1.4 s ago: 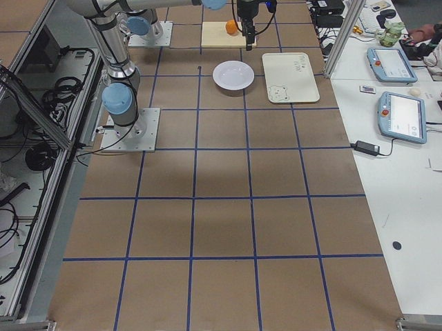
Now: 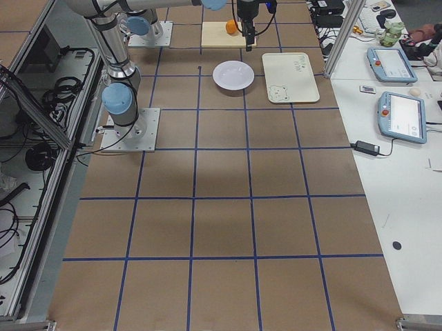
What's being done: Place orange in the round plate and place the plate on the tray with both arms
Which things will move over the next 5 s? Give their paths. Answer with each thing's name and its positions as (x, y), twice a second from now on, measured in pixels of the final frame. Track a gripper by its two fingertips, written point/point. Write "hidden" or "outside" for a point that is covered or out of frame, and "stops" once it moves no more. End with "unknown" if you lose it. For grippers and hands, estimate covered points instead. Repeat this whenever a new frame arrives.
orange: (232, 27) (232, 27) (232, 27) (232, 27) (232, 27) (231, 28) (232, 30) (232, 40) (233, 57) (234, 71) (233, 71)
robot's left gripper: outside outside (237, 1)/(233, 10) (240, 13)/(232, 21) (240, 21)/(231, 28) (237, 26)/(230, 31) (238, 26)/(234, 32) (232, 42)/(232, 49) (229, 64)/(231, 70) (235, 61)/(238, 69) (241, 30)/(243, 39)

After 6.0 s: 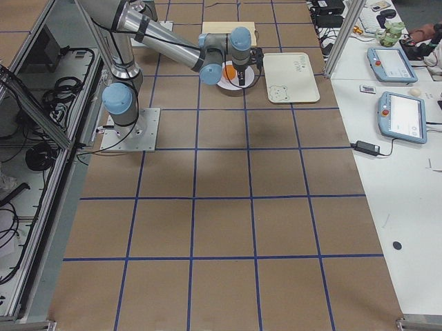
round white plate: (233, 75) (233, 75) (233, 75) (233, 75) (233, 75) (234, 75) (236, 74) (248, 71) (266, 66) (279, 69) (291, 74)
robot's right gripper: (241, 66)/(242, 83) (238, 73)/(239, 90) (235, 77)/(235, 93) (234, 78)/(234, 92) (233, 81)/(232, 92) (233, 86)/(233, 90) (237, 86)/(237, 87) (244, 82)/(244, 83) (261, 75)/(261, 76) (286, 79)/(286, 80) (290, 84)/(289, 86)

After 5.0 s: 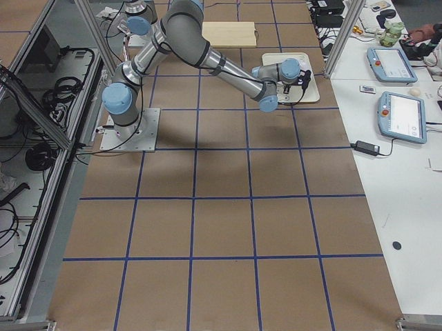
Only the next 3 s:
robot's right gripper: (290, 84)/(289, 86) (293, 81)/(291, 91) (290, 82)/(290, 93) (275, 68)/(275, 77) (262, 53)/(263, 64) (258, 48)/(260, 59) (258, 42)/(260, 55)

